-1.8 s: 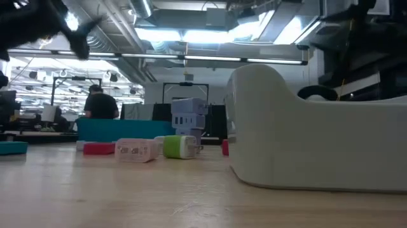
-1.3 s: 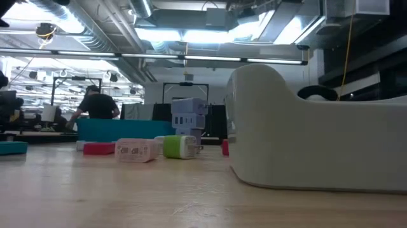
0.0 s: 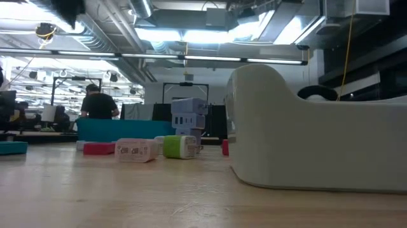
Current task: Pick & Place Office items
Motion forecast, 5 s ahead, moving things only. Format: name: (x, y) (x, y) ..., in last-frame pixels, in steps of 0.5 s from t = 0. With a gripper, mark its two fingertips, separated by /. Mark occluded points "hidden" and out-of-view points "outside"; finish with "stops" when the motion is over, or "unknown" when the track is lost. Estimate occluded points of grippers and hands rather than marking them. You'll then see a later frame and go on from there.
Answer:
pale lavender flat block: (93, 146) (93, 146) (93, 146) (93, 146) hidden hidden (135, 82) (172, 13) hidden hidden hidden
robot's left gripper: (68, 30)/(60, 11) (84, 94)/(82, 85) (96, 113)/(85, 108) (89, 139)/(77, 141) (93, 148)/(84, 153) (92, 150)/(89, 151) (133, 95)/(132, 88) (194, 41)/(193, 21) (252, 57)/(255, 38) (261, 61)/(265, 39) (235, 56)/(238, 36)

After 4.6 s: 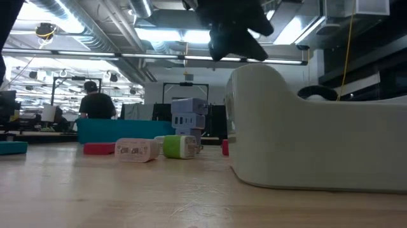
red whiteboard eraser: (100, 148) (100, 148) (100, 148) (100, 148) (99, 148) (98, 148) (113, 125) (162, 49) (218, 39) (263, 47) hidden
robot's left gripper: (265, 58)/(269, 35) (210, 54)/(211, 35) (81, 63)/(100, 58) (81, 123)/(110, 124) (86, 140)/(120, 141) (84, 154)/(111, 154) (103, 139)/(115, 137) (146, 60)/(146, 43) (235, 45)/(236, 33) (253, 64)/(253, 48) (255, 66)/(257, 51)

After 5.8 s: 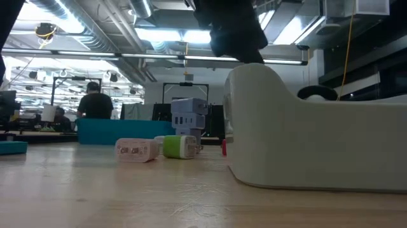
teal whiteboard eraser: (9, 148) (9, 148) (9, 148) (9, 148) (9, 148) (10, 148) (82, 118) (210, 22) (267, 27) (282, 36) hidden
robot's left gripper: (259, 67)/(261, 49) (160, 86)/(153, 77) (27, 76)/(48, 71) outside/(21, 131) outside/(7, 149) outside (83, 129)/(96, 119) (226, 20)/outside (268, 45)/(271, 25) (279, 55)/(283, 31) (279, 56)/(282, 31)

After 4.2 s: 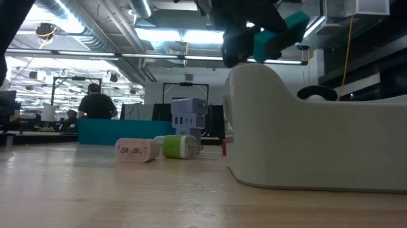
robot's left gripper: (278, 54)/(282, 30) (279, 56)/(282, 31) (280, 55)/(284, 29) (280, 61)/(286, 33) (208, 86)/(213, 79) (196, 40)/(196, 17) (177, 2)/outside (149, 17)/(148, 1) (136, 10)/outside (124, 3)/outside outside
robot's right gripper: outside outside outside outside outside outside outside outside (254, 47)/(263, 62) (288, 88)/(300, 94) (315, 115)/(319, 119)

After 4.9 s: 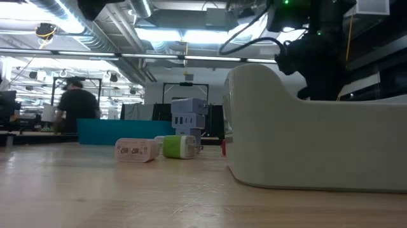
lavender USB charger: (189, 106) (189, 106) (189, 106) (189, 106) (189, 106) (165, 117) (113, 136) (91, 141) stops
lavender USB charger: (188, 121) (188, 121) (188, 121) (188, 121) (188, 121) (183, 124) (172, 133) (169, 139) stops
small white charger: (165, 145) (165, 145) (165, 145) (165, 145) (165, 145) (161, 145) (156, 145) stops
robot's right gripper: (315, 112)/(322, 116) (295, 129)/(300, 130) (309, 150)/(315, 148) (312, 155)/(315, 154) (317, 165)/(319, 162) (302, 153)/(307, 153) (289, 56)/(294, 69) (344, 23)/(348, 44) outside outside outside

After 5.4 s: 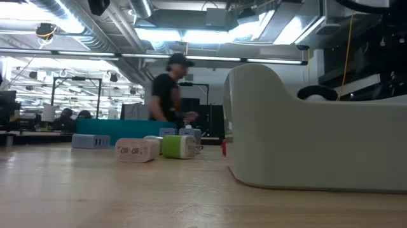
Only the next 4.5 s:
red whiteboard eraser: hidden hidden hidden hidden hidden (330, 15) (355, 71) hidden hidden hidden
robot's left gripper: outside outside outside outside outside outside outside outside (140, 3)/outside outside
robot's right gripper: outside/(404, 149) outside/(406, 174) outside outside outside (347, 15)/(349, 38) (338, 53)/(340, 76) (306, 60)/(319, 82) (250, 96)/(269, 102) (252, 109)/(268, 113)

